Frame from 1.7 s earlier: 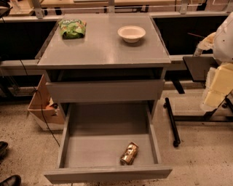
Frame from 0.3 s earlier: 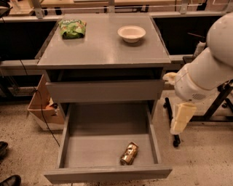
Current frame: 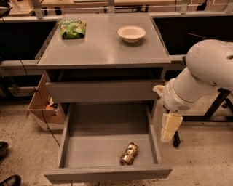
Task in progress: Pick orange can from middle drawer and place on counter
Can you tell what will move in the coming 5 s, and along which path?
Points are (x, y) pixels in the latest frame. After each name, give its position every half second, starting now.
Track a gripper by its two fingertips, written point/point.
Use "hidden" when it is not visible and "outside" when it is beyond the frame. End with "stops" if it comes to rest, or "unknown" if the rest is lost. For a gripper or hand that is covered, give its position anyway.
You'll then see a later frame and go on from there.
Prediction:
robot gripper with yellow fingers: (154, 89)/(165, 140) (147, 97)/(159, 147) (137, 107)/(149, 154) (126, 115)/(139, 158) (119, 116)/(133, 156) (113, 118)/(126, 155) (111, 118)/(124, 155) (112, 119)/(125, 155) (112, 121)/(127, 156) (113, 125)/(130, 157) (113, 129)/(133, 159)

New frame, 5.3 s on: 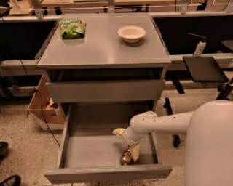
orange can: (130, 154) (128, 154) (125, 153) (124, 151) (124, 150) (130, 139) (137, 129) (141, 124) (143, 120) (148, 109) (157, 84)
robot gripper with yellow fingers: (113, 132)/(135, 160) (117, 134)/(137, 158) (121, 139)/(132, 155) (123, 139)/(132, 154) (125, 139)/(131, 153) (131, 129)/(137, 144) (139, 119)/(145, 136) (145, 113)/(149, 131) (146, 109)/(151, 127) (151, 97)/(156, 116) (161, 70)/(167, 92)

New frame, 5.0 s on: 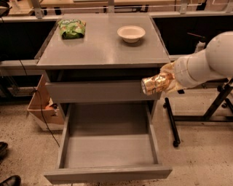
orange can: (157, 84) (164, 75) (156, 64) (141, 52) (126, 40) (112, 38) (100, 40) (97, 44) (96, 45) (96, 48) (96, 49)
robot gripper with yellow fingers: (161, 70)/(167, 92) (168, 61)/(172, 84) (161, 50)/(164, 74) (147, 38)/(149, 62) (133, 26)/(134, 49) (118, 26)/(119, 47) (107, 28)/(108, 49) (103, 32)/(103, 53) (103, 34)/(102, 54) (102, 34)/(102, 56) (105, 24)/(105, 59)

